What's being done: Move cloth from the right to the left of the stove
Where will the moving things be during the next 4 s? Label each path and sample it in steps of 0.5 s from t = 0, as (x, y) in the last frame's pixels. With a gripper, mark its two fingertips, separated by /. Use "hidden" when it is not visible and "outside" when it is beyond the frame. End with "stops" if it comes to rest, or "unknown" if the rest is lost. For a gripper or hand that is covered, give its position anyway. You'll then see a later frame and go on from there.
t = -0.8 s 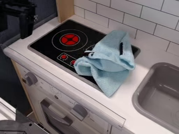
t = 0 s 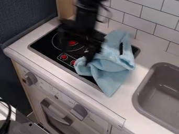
light blue cloth: (109, 62) (107, 61) (104, 61) (93, 53) (69, 39) (59, 36) (54, 36) (54, 38) (54, 38)
black robot gripper: (63, 50)/(88, 64) (76, 60)/(97, 74) (88, 70)/(106, 84) (79, 64)/(96, 78) (45, 45)/(62, 54) (29, 43)/(46, 51) (23, 27)/(41, 35) (8, 12)/(30, 22) (27, 17)/(50, 27)

